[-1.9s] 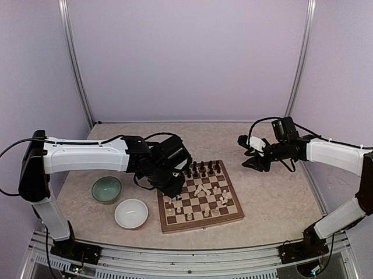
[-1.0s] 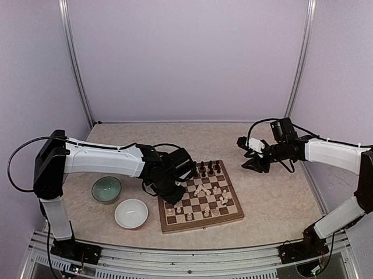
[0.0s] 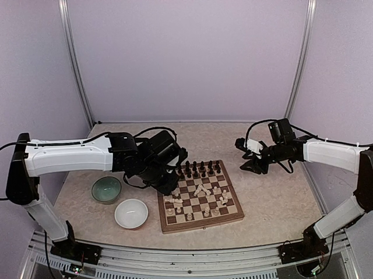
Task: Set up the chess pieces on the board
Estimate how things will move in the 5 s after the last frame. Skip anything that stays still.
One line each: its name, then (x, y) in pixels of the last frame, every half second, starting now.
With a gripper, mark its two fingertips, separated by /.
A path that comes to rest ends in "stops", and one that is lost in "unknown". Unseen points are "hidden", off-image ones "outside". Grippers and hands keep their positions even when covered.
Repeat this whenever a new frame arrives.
white pawn: (175, 194) (196, 157) (207, 143) (212, 140) (213, 143) (231, 142) (242, 140) stops
robot's left gripper: (171, 186)/(174, 188) (189, 152)/(192, 152) (199, 138)/(202, 138) (205, 138)/(208, 137) (207, 140)/(210, 140) (197, 155)/(200, 155) (179, 217)/(183, 219) (169, 217)/(172, 219) (168, 214)/(171, 216) (169, 215)/(173, 217) (166, 214)/(175, 219)
robot's right gripper: (241, 168)/(243, 158) (223, 142)/(223, 139) (220, 139)/(217, 143) (216, 141)/(214, 144) (216, 144)/(215, 145) (230, 146)/(230, 145) (241, 142)/(242, 140) stops

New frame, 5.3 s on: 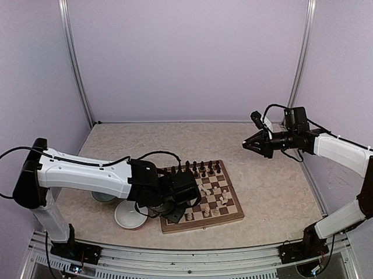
white pawn: (245, 142) (236, 161) (234, 183) (235, 204) hidden hidden hidden hidden hidden hidden hidden
robot's left gripper: (168, 207)/(180, 213) (162, 154)/(174, 158) (156, 177)/(167, 182) (152, 175)/(163, 180) (150, 179)/(161, 184) (151, 179)/(162, 184) (154, 181)/(165, 186) (155, 184)/(166, 189) stops
robot's right gripper: (244, 145)/(245, 143) (232, 170)/(232, 167) (229, 187)/(229, 184) (237, 206)/(236, 203) (237, 210)/(235, 206) (237, 213)/(235, 206) (233, 207)/(233, 205) (233, 201)/(233, 199) (233, 201)/(232, 199) (222, 193)/(222, 191) (213, 200)/(212, 198)

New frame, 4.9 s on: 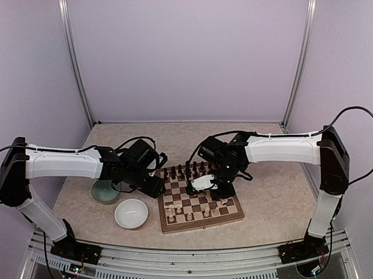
small white chess piece: (221, 199) hidden hidden (221, 199) (221, 199) (221, 199) (218, 204) stops
robot's left gripper: (153, 186)/(165, 191) (152, 187)/(163, 192) (152, 187)/(163, 193) (152, 187)/(163, 193) (153, 188)/(164, 194) (157, 187)/(168, 192) (161, 185)/(172, 190) stops
robot's right gripper: (213, 199)/(213, 197) (213, 205)/(213, 203) (214, 207)/(212, 201) (221, 197)/(220, 191) (227, 201)/(226, 195) (227, 196)/(227, 195) (230, 195)/(230, 193) (230, 197)/(229, 195) (229, 198)/(229, 196) (230, 202)/(229, 198) (225, 198)/(223, 191)

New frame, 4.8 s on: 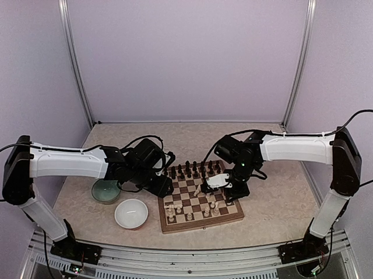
robot's left gripper: (162, 186)/(173, 191) (165, 186)/(176, 192) (165, 187)/(176, 193) (165, 189)/(176, 194) (166, 189)/(177, 195) (165, 190)/(177, 195) (166, 191)/(177, 197) (168, 193)/(179, 198) (204, 195)/(215, 204) (210, 203)/(220, 213) (213, 206)/(220, 213)
robot's right gripper: (228, 201)/(227, 195) (222, 201)/(220, 192) (220, 208)/(216, 198) (221, 208)/(220, 205) (222, 210)/(219, 202) (219, 209)/(216, 202) (220, 207)/(218, 204) (223, 203)/(222, 203) (235, 175)/(236, 165) (249, 157)/(253, 147) (248, 157)/(253, 148)

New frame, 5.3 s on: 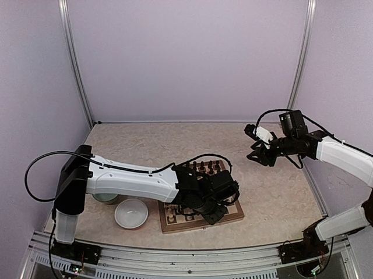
robot's left gripper: (213, 209)/(219, 215) (214, 211)/(218, 215) (216, 211)/(218, 213) (222, 197)/(223, 200) (224, 200)/(226, 204) (225, 201)/(226, 205) (224, 201)/(226, 204) (221, 206)/(223, 209) (217, 210)/(218, 212) stops
robot's right gripper: (248, 157)/(253, 148) (248, 157)/(252, 149) (247, 158)/(251, 149) (241, 165)/(242, 159) (233, 183)/(230, 179) (230, 193)/(225, 189) (227, 195)/(226, 194) (239, 168)/(238, 168) (248, 160)/(248, 159) stops

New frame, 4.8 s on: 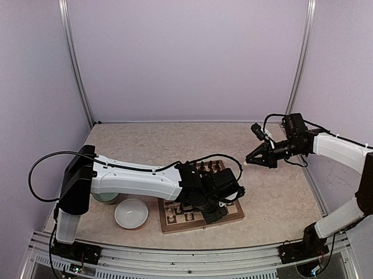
small white chess piece: (245, 163) (245, 163) (244, 171) (235, 195) hidden hidden hidden (233, 208) stops
robot's left gripper: (216, 210)/(218, 212) (215, 207)/(219, 213) (214, 181)/(222, 193) (167, 129)/(179, 137) (163, 129)/(176, 136) (164, 130)/(177, 136) (166, 131)/(179, 138) (167, 132)/(180, 140) (174, 137)/(186, 145) (185, 171)/(195, 177) (187, 190)/(194, 195)
robot's right gripper: (247, 160)/(248, 159) (247, 160)/(248, 159) (248, 164)/(248, 162) (234, 197)/(234, 195) (230, 209)/(230, 206) (230, 210)/(230, 207) (231, 209)/(230, 207) (231, 213)/(230, 205) (221, 186)/(221, 177) (220, 168)/(221, 161) (224, 166)/(225, 159)

